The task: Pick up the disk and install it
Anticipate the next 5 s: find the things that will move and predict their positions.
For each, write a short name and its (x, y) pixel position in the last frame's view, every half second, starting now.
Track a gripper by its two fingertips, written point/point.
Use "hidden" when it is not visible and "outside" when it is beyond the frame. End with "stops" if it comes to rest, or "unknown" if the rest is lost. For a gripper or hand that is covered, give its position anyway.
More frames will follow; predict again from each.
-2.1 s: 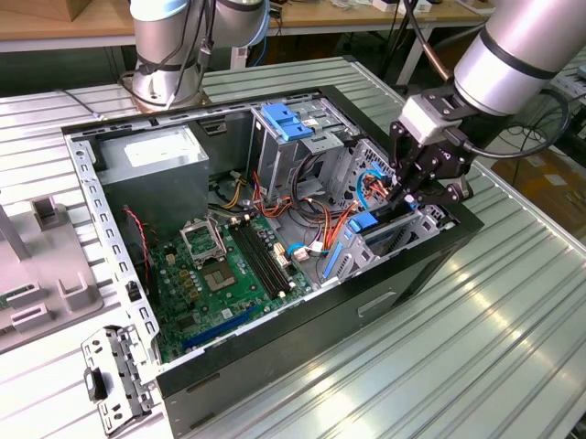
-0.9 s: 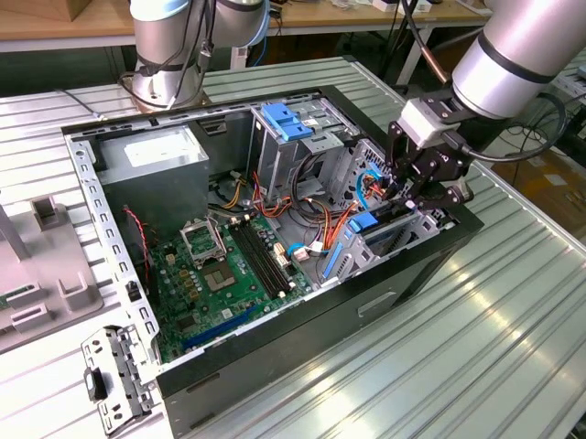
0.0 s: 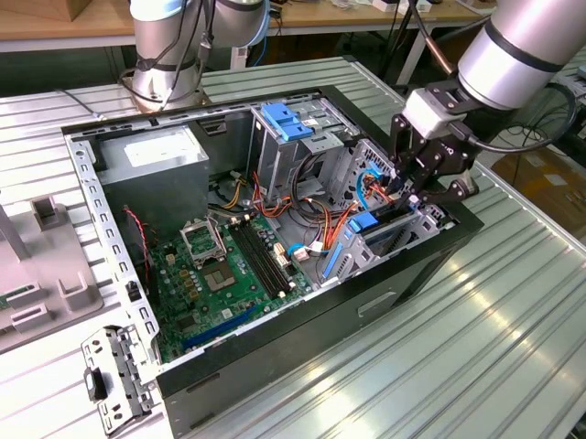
gripper: (394, 192)/(403, 204) (395, 190)/(404, 201) (399, 196)/(400, 196) (398, 199)/(399, 199) (399, 199)/(399, 199) (402, 194)/(403, 195) (408, 191)/(408, 192) (415, 188)/(415, 189) (420, 183)/(420, 183) stops

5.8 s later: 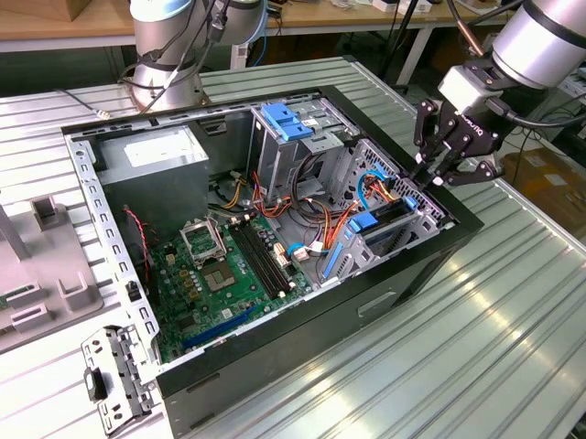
gripper: (419, 178)/(424, 185) (416, 174)/(427, 189) (416, 172)/(428, 186) (406, 173)/(418, 188) (400, 173)/(412, 188) (399, 170)/(411, 186) (393, 170)/(404, 186) (391, 173)/(402, 189) (389, 178)/(400, 193) stops

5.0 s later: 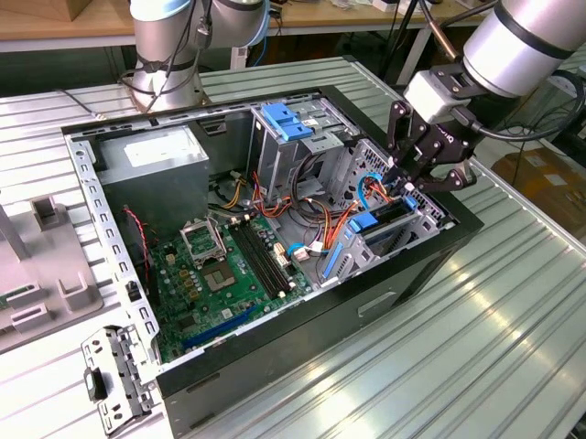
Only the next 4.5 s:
gripper: (389, 179)/(399, 194) (392, 184)/(395, 188) (392, 184)/(395, 188) (392, 184)/(395, 188) (392, 185)/(395, 189) (392, 188)/(395, 192) (390, 190)/(392, 194) (389, 193)/(392, 197) (391, 198)/(394, 202) (392, 201)/(394, 205)

